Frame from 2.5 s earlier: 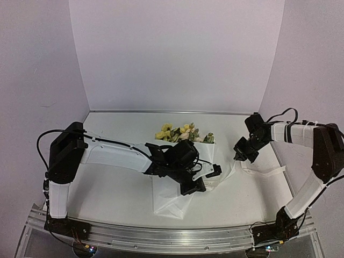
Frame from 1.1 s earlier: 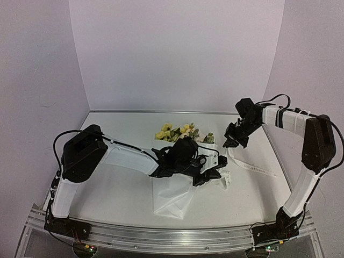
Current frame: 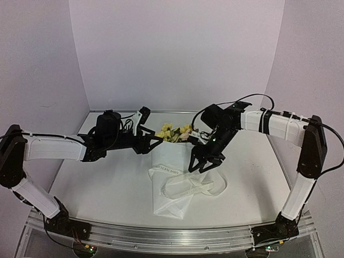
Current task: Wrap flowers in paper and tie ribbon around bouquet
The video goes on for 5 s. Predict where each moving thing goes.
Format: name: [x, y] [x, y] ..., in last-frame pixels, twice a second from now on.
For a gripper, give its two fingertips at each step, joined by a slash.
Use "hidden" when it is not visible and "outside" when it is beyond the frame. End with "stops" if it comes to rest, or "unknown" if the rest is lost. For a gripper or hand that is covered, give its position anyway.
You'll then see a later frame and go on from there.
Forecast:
robot's left gripper: [154, 133]/[162, 140] [148, 146]/[156, 151] [145, 150]/[152, 155] [144, 152]/[152, 156] [145, 159]/[152, 164] [145, 158]/[152, 164] [145, 161]/[152, 166] [146, 160]/[153, 165] [149, 163]/[155, 169] [152, 164]/[156, 169] [156, 166]/[156, 166]
robot's right gripper: [190, 171]/[199, 172] [195, 169]/[208, 170] [191, 168]/[205, 174] [196, 174]/[201, 177] [201, 175]/[206, 177] [204, 172]/[216, 179] [208, 172]/[211, 173] [211, 169]/[211, 169] [210, 164]/[210, 164] [205, 163]/[205, 163] [175, 155]/[175, 155]

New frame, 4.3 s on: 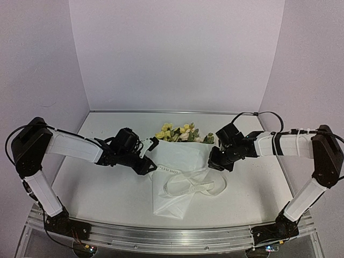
robot's left gripper: [151, 163]/[156, 168] [155, 166]/[156, 166] [156, 166]/[156, 166] [157, 158]/[157, 159] [156, 159]/[156, 159] [156, 159]/[156, 159] [155, 161]/[155, 161] [155, 159]/[155, 159] [156, 160]/[156, 160] [156, 159]/[156, 159] [157, 157]/[157, 157]
robot's right gripper: [210, 166]/[210, 166] [187, 149]/[187, 149] [163, 168]/[163, 168] [161, 174]/[162, 174] [167, 177]/[167, 177] [163, 185]/[163, 185] [164, 178]/[165, 178] [172, 180]/[172, 180] stops

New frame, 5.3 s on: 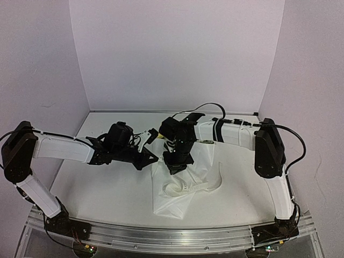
robot's left gripper: [157, 159]/[157, 159] [156, 165]/[156, 165] [156, 165]/[156, 165] [156, 166]/[157, 166] [157, 166]/[157, 166] [156, 166]/[156, 166] [151, 162]/[157, 167] [168, 144]/[182, 149] [165, 154]/[178, 158] [168, 157]/[173, 158] [165, 156]/[176, 159]
robot's right gripper: [171, 174]/[173, 173] [169, 173]/[176, 172] [180, 179]/[192, 177] [182, 180]/[186, 179] [183, 182]/[186, 181] [176, 175]/[177, 175] [170, 173]/[182, 170] [204, 161]/[222, 163] [219, 168]/[238, 170] [220, 171]/[239, 173] [222, 172]/[240, 175]

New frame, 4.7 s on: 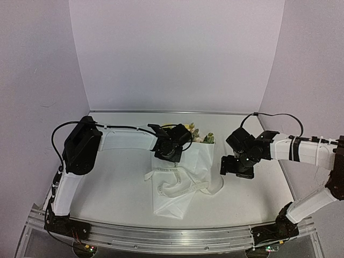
cream printed ribbon: [183, 181] [183, 181] [183, 181] [182, 181] [182, 180] [180, 177] [177, 172] [174, 169] [174, 168] stops
robot's left gripper: [168, 156]/[173, 156] [165, 157]/[179, 160] [169, 159]/[177, 161] [174, 159]/[175, 159] [171, 148]/[171, 148] [149, 141]/[149, 141] [135, 137]/[135, 137] [116, 137]/[116, 137] [97, 143]/[97, 143] [77, 156]/[77, 156] [64, 159]/[64, 159]
robot's right gripper: [221, 172]/[240, 175] [222, 172]/[240, 175] [222, 173]/[241, 176] [222, 173]/[241, 176] [219, 181]/[235, 183] [226, 181]/[226, 181] [226, 158]/[226, 158] [234, 155]/[234, 155] [254, 167]/[254, 167] [266, 171]/[266, 171] [276, 174]/[276, 174]

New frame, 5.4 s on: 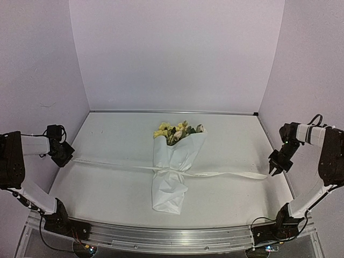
paper-wrapped flower bouquet: [175, 163] [175, 165] [175, 165] [175, 165] [175, 165] [175, 165] [175, 165] [175, 165] [174, 164] [175, 160] [174, 156]
robot's left gripper: [69, 158]/[70, 157] [75, 143]/[86, 136] [127, 139]/[135, 148] [142, 160]/[144, 173] [145, 164]/[146, 176] [147, 168]/[147, 170] [147, 167]/[147, 169] [147, 168]/[147, 168] [146, 164]/[146, 164] [142, 157]/[142, 158] [119, 161]/[119, 161]
robot's right gripper: [270, 173]/[273, 175] [253, 162]/[264, 167] [224, 161]/[234, 161] [220, 167]/[230, 164] [215, 175]/[224, 170] [206, 186]/[214, 178] [193, 190]/[201, 178] [192, 183]/[196, 177] [196, 176]/[196, 175] [204, 172]/[204, 172] [224, 175]/[224, 175]

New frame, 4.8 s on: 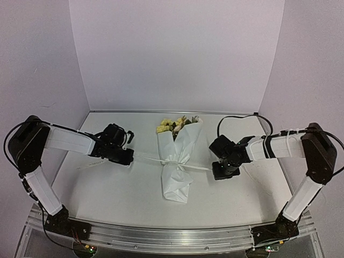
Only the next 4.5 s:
paper-wrapped flower bouquet: [177, 155] [168, 156] [169, 158] [164, 161] [169, 161] [175, 162] [180, 163] [180, 163] [175, 164] [174, 165]
cream printed ribbon: [174, 166] [170, 169] [171, 169] [168, 172] [173, 173] [177, 173] [182, 174] [184, 174] [182, 174] [187, 177]
robot's left gripper: [131, 159]/[131, 159] [114, 164]/[114, 164] [114, 165]/[114, 165] [107, 166]/[107, 166] [115, 161]/[115, 161] [130, 155]/[131, 155] [137, 150]/[137, 150] [141, 147]/[141, 147] [142, 147]/[143, 147] [154, 147]/[154, 147]
robot's right gripper: [221, 175]/[221, 175] [224, 173]/[224, 173] [231, 174]/[231, 174] [231, 177]/[231, 177] [237, 182]/[237, 182] [248, 192]/[250, 192] [236, 185]/[249, 183] [208, 182]/[219, 179] [189, 194]/[199, 190] [182, 182]/[195, 177]

